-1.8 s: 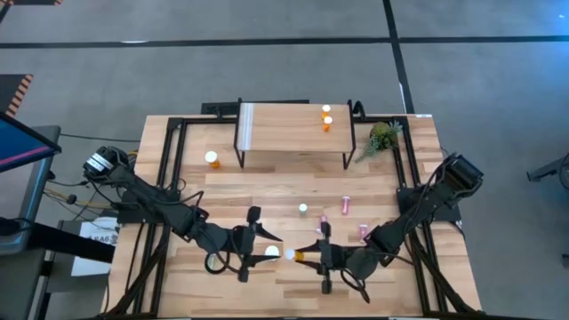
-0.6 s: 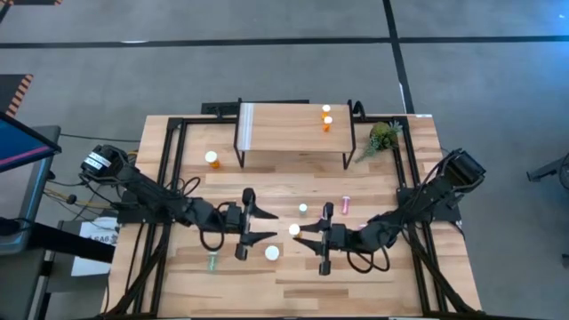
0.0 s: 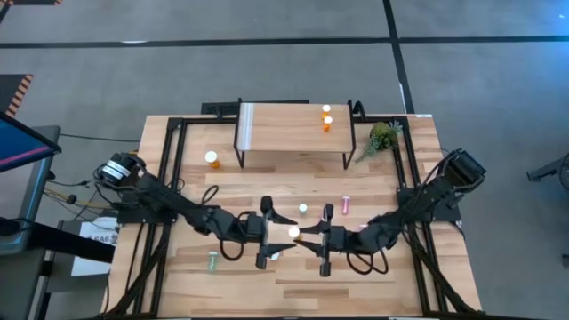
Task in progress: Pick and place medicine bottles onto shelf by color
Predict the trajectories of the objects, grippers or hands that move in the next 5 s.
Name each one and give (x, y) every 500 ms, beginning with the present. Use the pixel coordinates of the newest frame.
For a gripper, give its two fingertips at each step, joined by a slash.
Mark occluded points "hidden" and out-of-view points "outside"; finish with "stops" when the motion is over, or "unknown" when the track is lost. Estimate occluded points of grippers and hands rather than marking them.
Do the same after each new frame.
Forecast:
small orange pill bottle: (295, 234) (295, 233) (295, 234) (295, 234) (294, 231) (287, 221) stops
robot's left gripper: (298, 223)/(297, 243) (298, 222)/(297, 242) (298, 227)/(297, 239) (298, 228)/(298, 237) (298, 229)/(298, 236) (287, 219)/(288, 225) (286, 221)/(287, 227) stops
robot's right gripper: (293, 240)/(294, 231) (293, 239)/(294, 231) (293, 239)/(294, 231) (293, 239)/(294, 231) (293, 244)/(294, 228) (303, 237)/(305, 220) (295, 234)/(295, 216) (286, 235)/(285, 218) (286, 233)/(285, 216) stops

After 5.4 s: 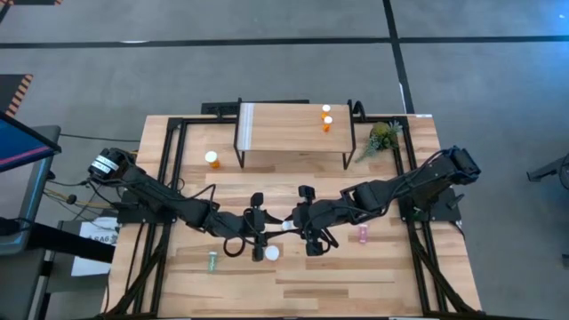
small orange pill bottle: (286, 225) (287, 225) (287, 226) (287, 226) (287, 225) (287, 224) (288, 223) (290, 214) (299, 187) (312, 163) (328, 147)
robot's left gripper: (287, 224)/(287, 230) (287, 224)/(287, 230) (288, 226)/(288, 232) (288, 226)/(288, 232) (288, 226)/(288, 232) (288, 224)/(288, 234) (286, 218)/(287, 232) (270, 208)/(273, 223) (268, 210)/(272, 225) (268, 208)/(271, 224) (273, 216)/(275, 233)
robot's right gripper: (287, 231)/(286, 221) (286, 232)/(285, 217) (287, 232)/(286, 219) (287, 230)/(286, 221) (287, 230)/(286, 221) (287, 230)/(286, 221) (288, 230)/(287, 221) (289, 221)/(289, 212) (295, 192)/(296, 184) (316, 160)/(318, 153) (330, 146)/(333, 140)

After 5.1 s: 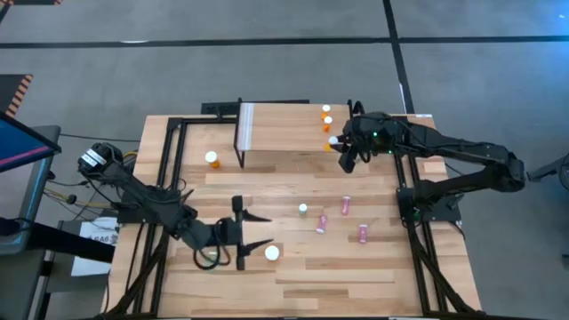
robot's left gripper: (273, 221)/(274, 238) (264, 210)/(266, 227) (257, 206)/(259, 222) stops
robot's right gripper: (330, 146)/(333, 140) (329, 136)/(333, 131) (325, 138)/(329, 134) (326, 139)/(329, 134) (327, 140)/(331, 135) (324, 139)/(330, 132) (324, 139)/(332, 130) (337, 141)/(343, 131) (337, 196)/(339, 181) (317, 260)/(316, 241) (304, 261)/(302, 243)

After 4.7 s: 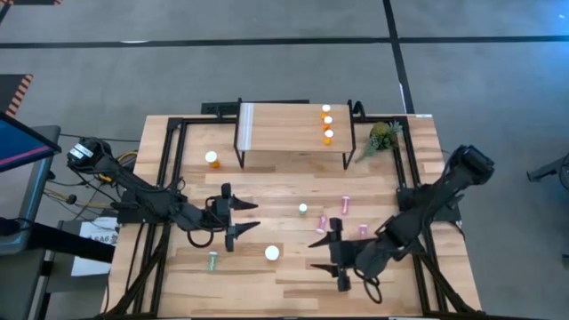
robot's left gripper: (259, 208)/(261, 222) (258, 206)/(260, 220) (256, 203)/(259, 216) (255, 201)/(259, 214) (255, 201)/(259, 214) (255, 201)/(258, 214) (259, 211)/(260, 225) (267, 230)/(267, 246) (273, 244)/(272, 260) (271, 246)/(269, 266) (273, 245)/(270, 264)
robot's right gripper: (310, 265)/(309, 246) (300, 258)/(299, 240) (296, 256)/(295, 239) (296, 256)/(295, 239) (296, 256)/(295, 239) (296, 253)/(296, 236) (296, 253)/(296, 236) (297, 253)/(297, 236) (315, 252)/(316, 234) (332, 257)/(332, 238) (328, 252)/(330, 233)

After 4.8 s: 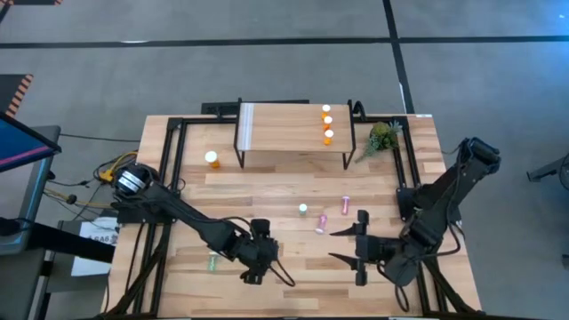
large orange pill bottle: (272, 252) hidden hidden hidden hidden hidden (271, 185) (262, 129) (257, 105) stops
robot's left gripper: (273, 244)/(271, 263) (275, 245)/(272, 264) (274, 244)/(271, 263) (274, 247)/(271, 260) (274, 248)/(272, 260) (279, 240)/(275, 253) (277, 190)/(275, 203) (257, 114)/(261, 125) (252, 98)/(258, 107) (252, 102)/(257, 110) (249, 103)/(255, 111)
robot's right gripper: (329, 253)/(331, 235) (328, 251)/(330, 232) (328, 251)/(330, 232) (328, 251)/(330, 232) (328, 251)/(330, 232) (328, 251)/(330, 232) (328, 251)/(330, 232) (326, 246)/(328, 228) (321, 238)/(324, 220) (325, 245)/(326, 226) (325, 245)/(327, 226)

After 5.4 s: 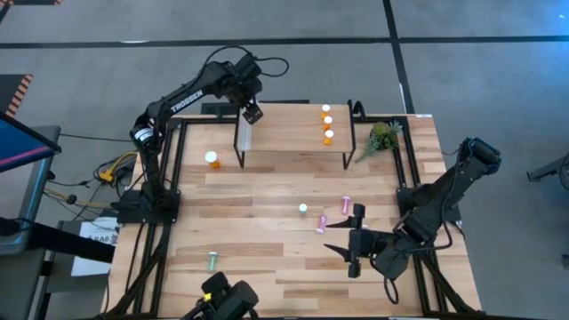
large orange pill bottle: (212, 159) (212, 159) (212, 159) (212, 159) (212, 159) hidden hidden hidden hidden (207, 137) (221, 132)
robot's left gripper: (245, 103)/(253, 114) (238, 98)/(246, 110) (217, 105)/(226, 118) (200, 139)/(208, 151) (203, 147)/(213, 161) (206, 149)/(216, 163) (207, 152)/(214, 163) (208, 154)/(213, 161) (204, 149)/(210, 157) (200, 131)/(207, 140) (212, 126)/(219, 135)

